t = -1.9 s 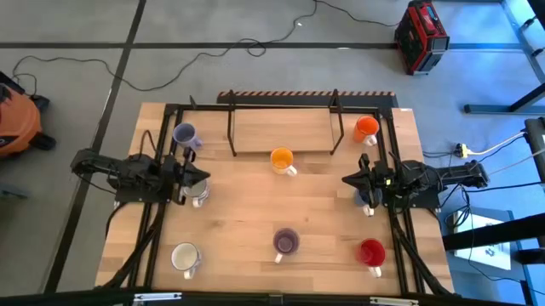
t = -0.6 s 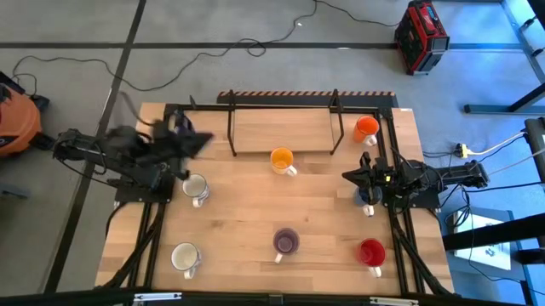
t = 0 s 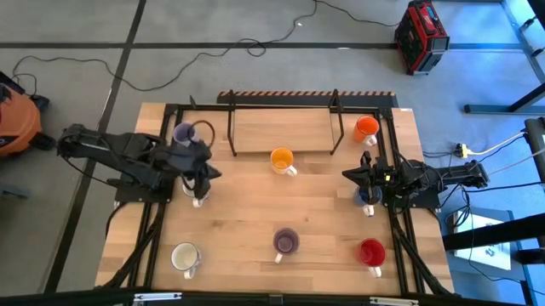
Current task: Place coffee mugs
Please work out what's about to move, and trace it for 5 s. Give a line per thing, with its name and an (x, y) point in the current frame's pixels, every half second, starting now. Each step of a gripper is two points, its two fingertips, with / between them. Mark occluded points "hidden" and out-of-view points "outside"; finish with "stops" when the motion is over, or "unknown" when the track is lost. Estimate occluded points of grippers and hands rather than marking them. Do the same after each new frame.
white mug with blue stripes: (197, 189) (197, 189) (197, 189) (200, 188) (209, 186) (221, 185) (251, 191) (259, 192) stops
robot's left gripper: (220, 176)/(220, 176) (203, 180)/(207, 184) (201, 185)/(208, 192) (204, 187)/(211, 194) (208, 194)/(210, 195) (233, 189)/(233, 190) (261, 196)/(262, 197) (267, 197)/(269, 200) (265, 185)/(268, 190) (270, 175)/(269, 180) (267, 177)/(266, 183)

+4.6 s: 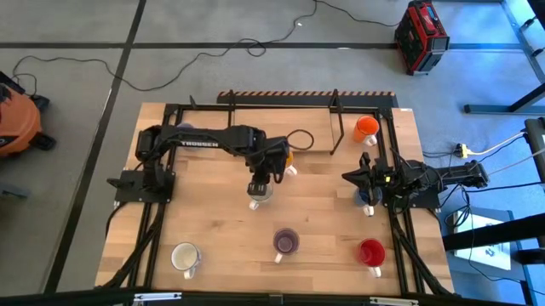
white mug with blue stripes: (260, 192) (260, 193) (260, 193) (259, 194) (268, 167) (262, 122) (256, 111) (252, 109) (250, 109) stops
robot's left gripper: (268, 177)/(267, 183) (267, 178)/(265, 184) (266, 181)/(265, 186) (263, 184)/(262, 184) (270, 152)/(270, 153) (256, 105)/(256, 106) (253, 103)/(253, 104) (250, 101)/(250, 102) (247, 103)/(247, 104) (246, 101)/(247, 104) (245, 92)/(246, 98)

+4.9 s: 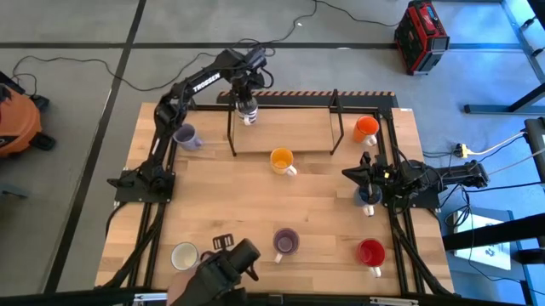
robot's left gripper: (244, 95)/(245, 101) (258, 90)/(260, 96) (282, 120)/(282, 127) (290, 145)/(289, 152) (287, 158)/(285, 165) (281, 159)/(284, 165) (276, 146)/(282, 152) (271, 148)/(278, 154) (274, 151)/(280, 157) (277, 157)/(279, 159) (279, 156)/(280, 156)
robot's right gripper: (342, 173)/(342, 173) (342, 174)/(342, 174) (344, 166)/(344, 166) (346, 161)/(346, 161) (340, 159)/(340, 159) (333, 169)/(333, 169) stops

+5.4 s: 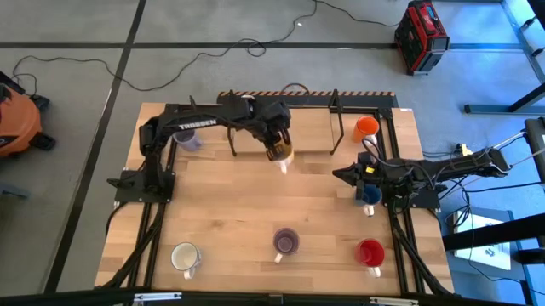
white mug with yellow interior: (283, 156) (257, 143) (252, 139) (250, 136) (248, 136) (247, 135) stops
robot's left gripper: (277, 139)/(277, 140) (253, 129)/(253, 130) (250, 127)/(250, 128) (248, 125)/(248, 125) (246, 125)/(246, 126) (245, 124)/(246, 125) (244, 123)/(245, 125) (243, 120)/(245, 126) (249, 110)/(251, 116) (276, 102)/(278, 108) (288, 137)/(289, 143)

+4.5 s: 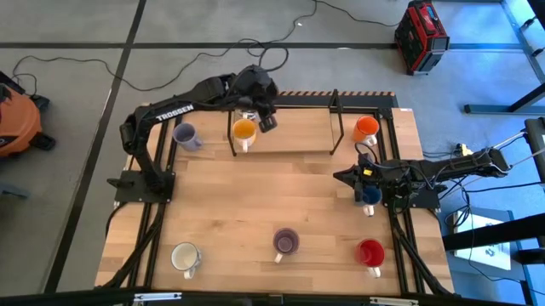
white mug with blue interior: (366, 198) (366, 198) (366, 198) (366, 198) (366, 198) (366, 198) (361, 199) (338, 195) (321, 190) (314, 188) (310, 187)
robot's left gripper: (276, 102)/(278, 108) (288, 137)/(289, 143) (267, 157)/(268, 162) (241, 164)/(242, 170) (240, 168)/(240, 174) (240, 168)/(240, 174) (240, 165)/(241, 171) stops
robot's right gripper: (333, 176)/(333, 176) (332, 179)/(332, 179) (321, 185)/(321, 185) (343, 195)/(343, 195) (362, 202)/(368, 198) (355, 204)/(365, 197) (358, 203)/(358, 202) (331, 202)/(332, 202) (302, 195)/(302, 195) (300, 196)/(302, 194) (300, 186)/(304, 179)

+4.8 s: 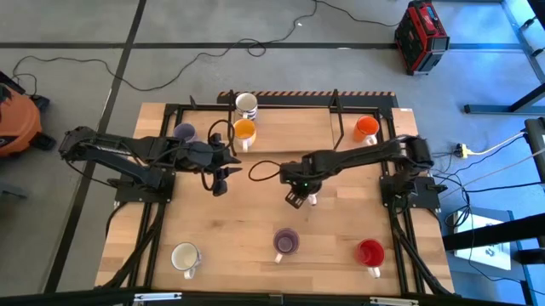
white mug with blue interior: (310, 187) (310, 187) (310, 187) (310, 187) (310, 187) (310, 187) (301, 172) (287, 139) (279, 113) (282, 116) (273, 169)
robot's left gripper: (241, 163)/(242, 169) (241, 163)/(242, 169) (241, 163)/(242, 169) (241, 163)/(242, 169) (241, 163)/(242, 168) (241, 163)/(242, 168) (238, 162)/(239, 168) (231, 157)/(232, 162) stops
robot's right gripper: (298, 193)/(303, 187) (310, 175)/(312, 167) (315, 191)/(315, 182) (315, 200)/(314, 191) (316, 197)/(314, 188) (314, 196)/(313, 193) (304, 187)/(304, 187) (292, 144)/(292, 144) (284, 124)/(283, 124) (286, 128)/(286, 128) (279, 178)/(279, 178)

